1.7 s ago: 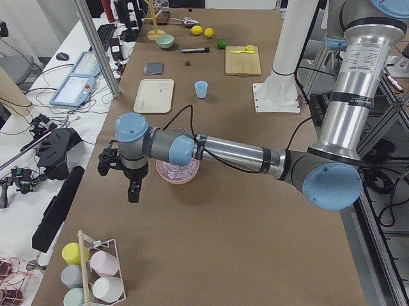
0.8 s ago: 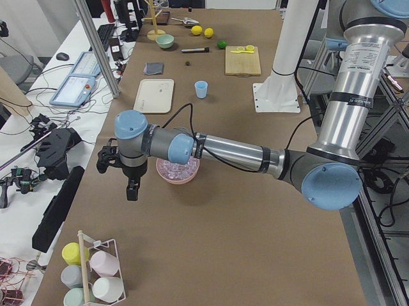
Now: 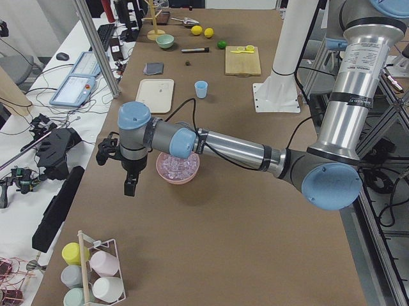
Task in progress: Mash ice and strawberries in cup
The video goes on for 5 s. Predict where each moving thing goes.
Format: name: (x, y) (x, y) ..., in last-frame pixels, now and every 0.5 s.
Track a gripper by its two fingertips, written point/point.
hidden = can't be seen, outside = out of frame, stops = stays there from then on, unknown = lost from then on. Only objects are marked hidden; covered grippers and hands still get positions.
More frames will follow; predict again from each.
robot's left gripper: (132, 196)/(138, 175) (137, 197)/(143, 176) (137, 190)/(143, 169) (143, 172)/(150, 153) (160, 164)/(165, 147) (164, 173)/(170, 157) (164, 173)/(170, 158) (165, 172)/(171, 158) (168, 170)/(171, 163) (170, 161)/(170, 160) (168, 162)/(170, 156)

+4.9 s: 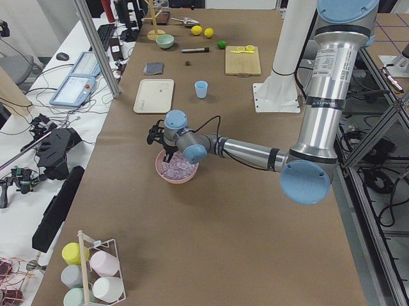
clear ice cube: (166, 168) (166, 168) (166, 168) (166, 168) (164, 162) (163, 155) (162, 147) (166, 127) (170, 106) (178, 96) (189, 92)
robot's left gripper: (169, 159)/(169, 158) (165, 167)/(171, 153) (165, 169)/(172, 155) (167, 167)/(171, 158) (168, 164)/(170, 159) (168, 160)/(170, 155) (164, 144)/(166, 139) (162, 122)/(165, 118) (169, 102)/(171, 98) (180, 88)/(182, 84) (192, 80)/(194, 76)

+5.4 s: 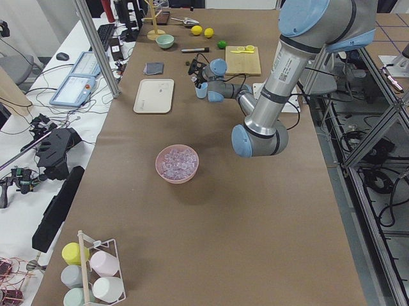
robot's left gripper: (195, 83)/(196, 79) (197, 83)/(198, 79) (198, 84)/(200, 79) (196, 84)/(200, 73) (181, 92)/(185, 81) (168, 101)/(176, 91) (162, 123)/(172, 114) (167, 144)/(177, 136) (170, 156)/(178, 148) (174, 158)/(182, 151) (176, 160)/(184, 153)

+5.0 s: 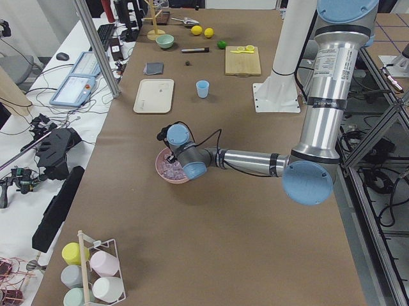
clear ice cube: (171, 173) (171, 173) (171, 173) (171, 173) (171, 173) (171, 173) (172, 171) (172, 168) (173, 165) (166, 148) (165, 124)
robot's left gripper: (176, 160)/(184, 153) (180, 159)/(182, 157) (180, 157)/(180, 157) (177, 163)/(183, 157) (173, 169)/(186, 157) (175, 172)/(187, 160) (176, 172)/(187, 162) (180, 169)/(184, 165) (181, 163)/(185, 158) (176, 148)/(181, 144) (168, 121)/(172, 117)

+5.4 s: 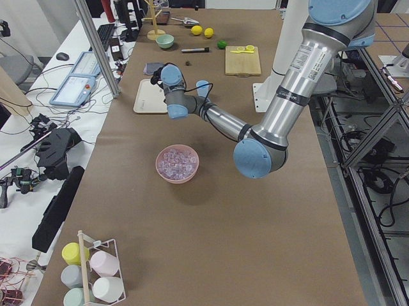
clear ice cube: (165, 102) (180, 94) (194, 87) hidden hidden hidden hidden hidden hidden hidden hidden
robot's left gripper: (172, 101)/(176, 96) (185, 89)/(188, 85) (197, 83)/(199, 79) (203, 81)/(206, 77) (203, 82)/(205, 78) (202, 84)/(204, 80) (198, 86)/(205, 75) (182, 95)/(191, 84) (168, 108)/(180, 98) (159, 124)/(172, 114) (155, 147)/(169, 137)

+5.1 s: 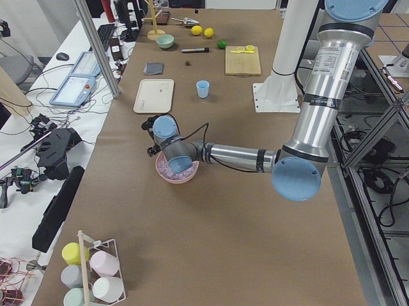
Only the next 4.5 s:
robot's left gripper: (155, 153)/(170, 143) (158, 161)/(173, 152) (162, 164)/(177, 155) (167, 164)/(182, 156) (170, 165)/(184, 158) (170, 170)/(184, 163) (175, 167)/(181, 164) (173, 161)/(179, 157) (168, 146)/(172, 143) (166, 119)/(169, 116)

